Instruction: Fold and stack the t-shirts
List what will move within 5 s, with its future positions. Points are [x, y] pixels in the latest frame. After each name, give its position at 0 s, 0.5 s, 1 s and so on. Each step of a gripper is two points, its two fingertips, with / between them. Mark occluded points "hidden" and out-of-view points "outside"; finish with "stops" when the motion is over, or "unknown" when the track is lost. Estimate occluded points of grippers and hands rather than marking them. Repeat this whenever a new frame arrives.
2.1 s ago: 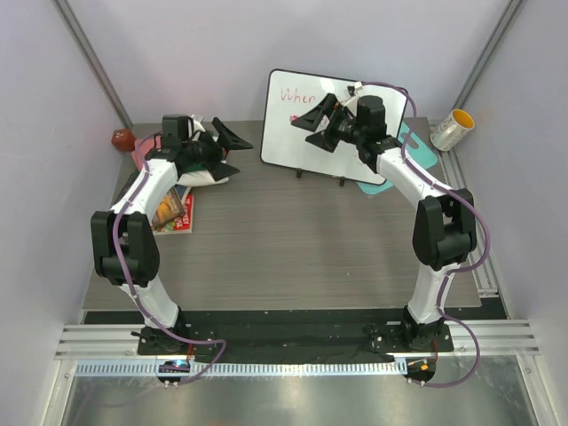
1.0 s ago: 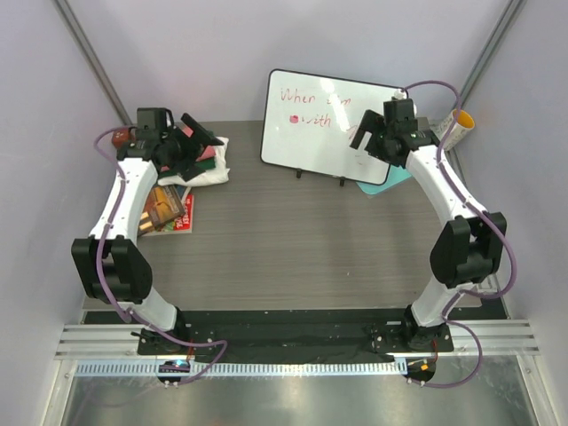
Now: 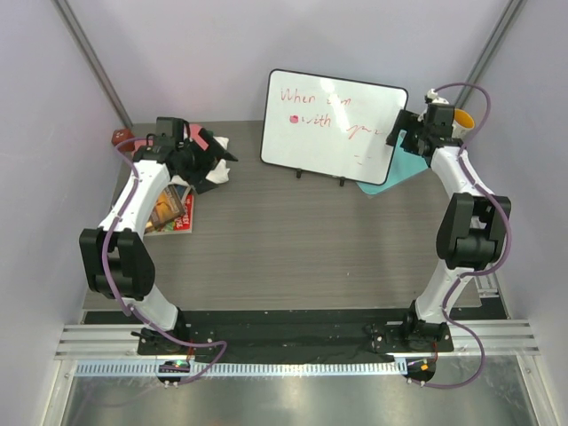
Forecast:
whiteboard with red writing: [332, 126] [332, 126] [331, 125] [321, 127] [315, 128] [320, 127] [331, 124] [338, 123] [343, 125] [349, 128] [350, 128]
robot's left gripper: [219, 184]/[235, 160] [218, 185]/[235, 161] [218, 187]/[235, 164] [218, 188]/[235, 164] [219, 194]/[236, 170] [231, 203]/[251, 182] [233, 209]/[254, 189] [233, 211]/[255, 192] [234, 214]/[256, 195] [236, 214]/[259, 196] [237, 211]/[260, 193]
robot's right gripper: [388, 140]/[414, 148] [379, 141]/[404, 148] [366, 149]/[382, 155] [353, 163]/[354, 163] [353, 168]/[355, 168] [359, 167]/[361, 167] [366, 166]/[369, 166] [374, 163]/[377, 163] [380, 169]/[383, 169] [381, 175]/[385, 175] [382, 175]/[386, 176]

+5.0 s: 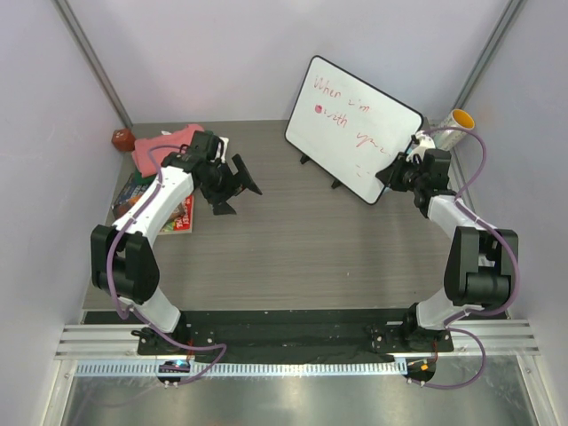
whiteboard with red writing: [350, 128] [355, 132] [365, 138] [371, 144] [362, 137] [357, 132] [358, 134] [366, 143] [374, 152] [380, 157] [380, 157]
teal plastic sheet: [397, 160] [397, 160] hidden hidden [409, 166] [409, 168] [409, 168] [409, 168] hidden hidden hidden
robot's left gripper: [237, 211]/[260, 193] [237, 211]/[260, 193] [236, 212]/[260, 195] [229, 213]/[253, 196] [233, 194]/[257, 178] [253, 186]/[275, 171] [277, 179]/[293, 167] [288, 174]/[302, 162] [301, 170]/[314, 159] stops
robot's right gripper: [382, 175]/[386, 176] [384, 181]/[388, 182] [390, 189]/[395, 191] [395, 200]/[401, 203] [385, 191]/[391, 194] [378, 185]/[385, 188] [378, 186]/[385, 189] [381, 202]/[388, 206] [387, 236]/[387, 236] [386, 230]/[386, 230] [382, 221]/[388, 223]

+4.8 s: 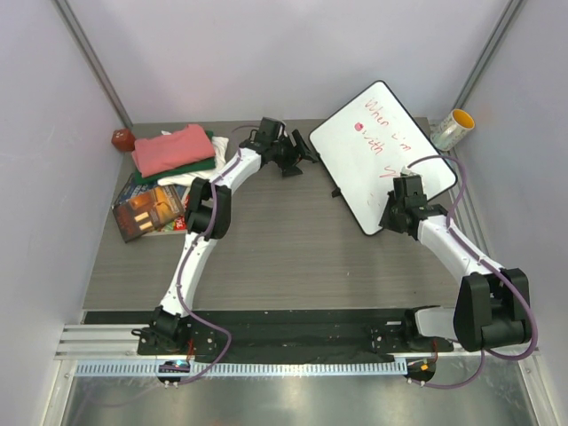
whiteboard with red writing: [380, 157] [380, 157] [380, 157] [379, 156] [372, 147] stops
robot's left gripper: [303, 172]/[317, 160] [297, 177]/[312, 165] [288, 176]/[303, 163] [281, 174]/[296, 161] [279, 178]/[294, 165] [279, 178]/[294, 166] [280, 175]/[295, 162] [281, 174]/[295, 161] [295, 162]/[297, 159] [310, 167]/[310, 167] [309, 170]/[320, 157]
robot's right gripper: [382, 223]/[387, 224] [385, 213]/[396, 217] [403, 202]/[423, 212] [409, 208]/[430, 221] [393, 204]/[407, 212] [390, 195]/[394, 197] [398, 200]/[402, 201] [410, 204]/[410, 204] [405, 193]/[405, 193] [408, 197]/[408, 197] [406, 202]/[406, 202]

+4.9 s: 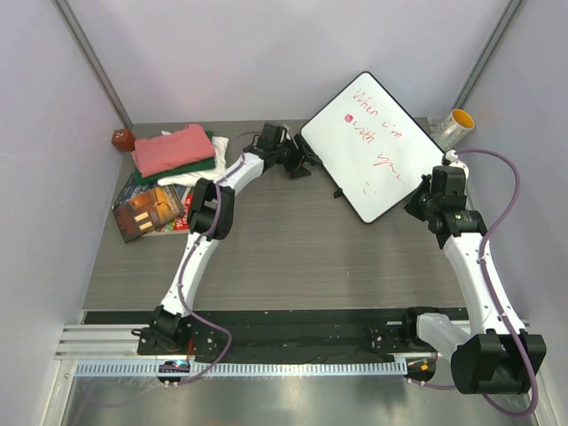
whiteboard with red writing: [371, 146] [371, 146] [371, 146] [371, 146] [370, 146] [370, 146] [375, 146] [381, 145] [383, 145] [387, 147] [392, 150]
robot's left gripper: [311, 172]/[321, 162] [309, 164]/[320, 152] [310, 166]/[318, 156] [310, 163]/[318, 154] [312, 164]/[318, 157] [314, 162]/[318, 158] [317, 165]/[321, 161] [329, 171]/[332, 168] [330, 172]/[333, 169] [333, 176]/[335, 174] [338, 182]/[340, 181]
robot's right gripper: [407, 202]/[407, 202] [406, 204]/[406, 204] [407, 206]/[407, 206] [407, 205]/[407, 205] [407, 204]/[407, 204] [408, 204]/[408, 204] [409, 203]/[409, 203] [411, 203]/[411, 203] [413, 203]/[413, 203] [419, 203]/[419, 203] [424, 204]/[424, 204]

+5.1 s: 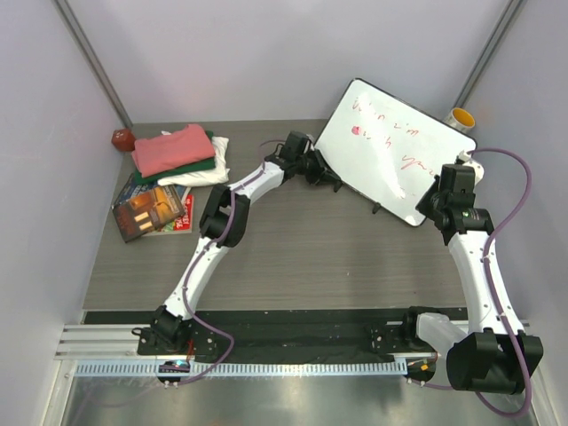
whiteboard with red writing: [392, 150] [396, 156] [400, 162] [406, 172] [407, 176] stops
robot's left gripper: [340, 183]/[341, 182] [345, 192]/[346, 191] [345, 197]/[346, 196] [349, 206]/[351, 205] [342, 216]/[353, 207] [328, 215]/[339, 206] [299, 218]/[312, 210] [271, 215]/[284, 206] [267, 212]/[281, 203] stops
robot's right gripper: [424, 204]/[424, 204] [426, 204]/[426, 204] [426, 204]/[426, 204] [427, 204]/[427, 204] [425, 204]/[425, 204] [401, 213]/[401, 213] [355, 216]/[356, 217] [345, 208]/[350, 209] [343, 204]/[350, 205] [340, 206]/[347, 207] [350, 204]/[358, 206]

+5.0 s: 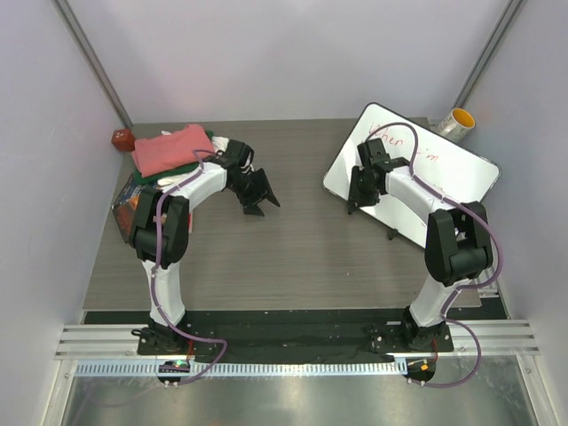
whiteboard with red writing: [409, 178] [409, 178] [409, 177] [410, 176] [414, 173] [418, 166] [415, 158] [412, 150] [418, 154] [425, 157] [435, 166]
robot's left gripper: [265, 214]/[278, 205] [264, 217]/[278, 208] [264, 217]/[278, 209] [264, 218]/[277, 209] [263, 217]/[276, 208] [259, 218]/[273, 210] [254, 219]/[269, 212] stops
robot's right gripper: [349, 204]/[357, 205] [351, 209]/[359, 211] [347, 211]/[356, 213] [347, 211]/[353, 212] [349, 203]/[354, 205] [353, 187]/[358, 190] [349, 173]/[353, 175] [347, 163]/[351, 166] [350, 167]/[354, 170] [355, 170]/[361, 174] [379, 172]/[384, 176]

